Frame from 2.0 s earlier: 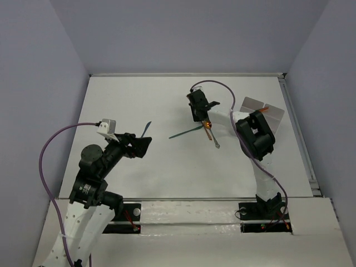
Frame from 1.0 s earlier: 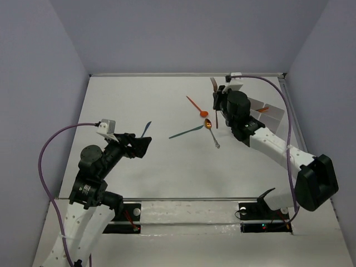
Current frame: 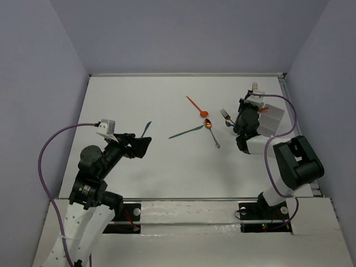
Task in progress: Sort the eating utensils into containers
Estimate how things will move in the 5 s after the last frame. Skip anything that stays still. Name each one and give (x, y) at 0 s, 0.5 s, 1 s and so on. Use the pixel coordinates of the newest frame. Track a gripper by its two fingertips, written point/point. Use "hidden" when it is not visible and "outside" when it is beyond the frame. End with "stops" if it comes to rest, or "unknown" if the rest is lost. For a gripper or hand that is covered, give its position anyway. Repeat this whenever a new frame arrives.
copper fork: (253, 103) (235, 118) (232, 121) stops
gold spoon with silver handle: (212, 132) (212, 132) (212, 132) (212, 132) (212, 132) (211, 134) (204, 141) (205, 141) (206, 141) (229, 120) (265, 114)
robot's right gripper: (253, 96)/(253, 96) (246, 101)/(251, 103) (214, 100)/(219, 100) (202, 133)/(209, 131) (206, 134)/(213, 132) (207, 133)/(209, 132) (205, 142)/(206, 142) (202, 139)/(205, 138) (203, 136)/(203, 136) (223, 114)/(223, 114) (270, 105)/(270, 105)

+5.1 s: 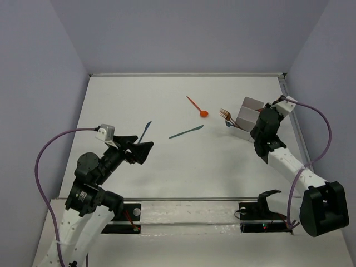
gold spoon with silver handle: (272, 113) hidden hidden hidden (271, 131) stops
teal plastic knife: (186, 132) (186, 132) (186, 132) (186, 132) (186, 132) (186, 132) (186, 132) (186, 131) (186, 128) (192, 135) (194, 137)
robot's left gripper: (137, 136)/(152, 141) (138, 136)/(153, 142) (139, 136)/(153, 142) (139, 136)/(154, 142) (138, 136)/(153, 140) (133, 134)/(149, 136) stops
robot's right gripper: (277, 107)/(277, 107) (288, 110)/(288, 110) (284, 109)/(284, 109) (279, 106)/(283, 110) (259, 99)/(265, 103) (194, 121)/(203, 120) (178, 135)/(190, 134) (178, 129)/(189, 130) (186, 128)/(188, 128) (192, 137)/(195, 136) (191, 135)/(194, 134)

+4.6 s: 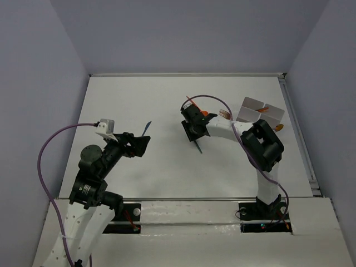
teal plastic knife: (194, 137) (194, 137) (196, 139) (231, 125) (270, 110) (273, 115) hidden (273, 129) stops
robot's left gripper: (133, 134)/(149, 136) (133, 134)/(149, 136) (133, 133)/(149, 136) (133, 134)/(149, 137) (136, 135)/(151, 140) (137, 136)/(152, 140) (137, 136)/(152, 140) (135, 134)/(151, 137) (133, 135)/(145, 132) (129, 141)/(139, 138) (138, 139)/(138, 139)
robot's right gripper: (191, 138)/(196, 135) (192, 136)/(194, 135) (195, 139)/(195, 139) (213, 108)/(213, 108) (276, 114)/(276, 114) (275, 116)/(275, 116) (270, 117)/(273, 120) (259, 113)/(264, 116) (230, 120)/(235, 121) (218, 130)/(223, 129) (215, 131)/(220, 130)

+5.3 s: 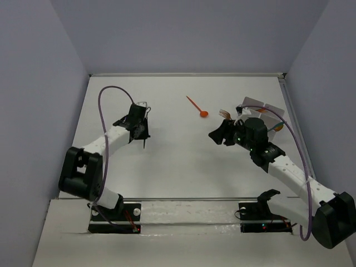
blue plastic knife: (146, 131) (177, 131) (186, 138) (189, 138) (228, 118) hidden hidden hidden hidden hidden hidden
robot's left gripper: (145, 135)/(145, 135) (175, 139)/(175, 139) (184, 146)/(184, 146) (180, 147)/(190, 151) (171, 139)/(185, 145) (161, 145)/(176, 150) (160, 144)/(176, 149) (161, 145)/(177, 150) (168, 140)/(185, 143) (186, 112)/(197, 111) (191, 104)/(202, 101)
robot's right gripper: (208, 134)/(216, 134) (189, 142)/(198, 140) (183, 137)/(189, 135) (185, 134)/(185, 134) (240, 109)/(240, 109) (278, 113)/(278, 113) (276, 115)/(276, 115) (266, 117)/(273, 123) (261, 114)/(271, 121) (246, 118)/(255, 122) (234, 121)/(242, 124)

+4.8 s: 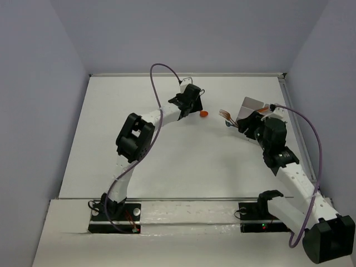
orange plastic spoon: (197, 107) (197, 107) (197, 107) (192, 107) (183, 113) (179, 122) (181, 123) (180, 124) (182, 126) (218, 118) (250, 120)
robot's left gripper: (189, 107)/(200, 105) (191, 105)/(199, 103) (191, 103)/(196, 102) (185, 102)/(189, 102) (183, 106)/(183, 106) (178, 113)/(178, 113) (182, 117)/(182, 117) (177, 116)/(177, 115) (174, 120)/(177, 117) (162, 125)/(173, 119) (163, 136)/(176, 136)
robot's right gripper: (237, 120)/(246, 123) (231, 121)/(239, 123) (229, 121)/(237, 123) (228, 122)/(236, 124) (225, 124)/(233, 126) (203, 135)/(213, 133) (188, 136)/(198, 134) (181, 137)/(188, 136) (188, 135)/(188, 135) (224, 128)/(224, 128) (263, 129)/(263, 129)

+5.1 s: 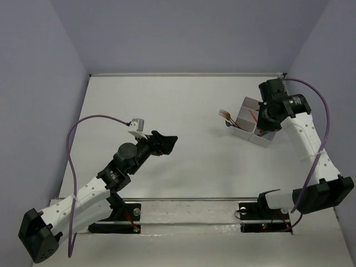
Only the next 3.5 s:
orange plastic spoon: (256, 121) (263, 123) (268, 125) (265, 130) (266, 127) (270, 127) stops
robot's left gripper: (162, 135)/(176, 136) (164, 137)/(177, 139) (164, 137)/(178, 140) (164, 137)/(178, 140) (164, 138)/(178, 140) (165, 139)/(179, 140) (167, 141)/(182, 142) (161, 129)/(176, 130)
robot's right gripper: (263, 130)/(263, 130) (268, 131)/(268, 131) (272, 132)/(272, 132) (269, 137)/(269, 137) (269, 132)/(270, 132) (275, 122)/(278, 123) (266, 106)/(281, 112) (258, 106)/(275, 105)

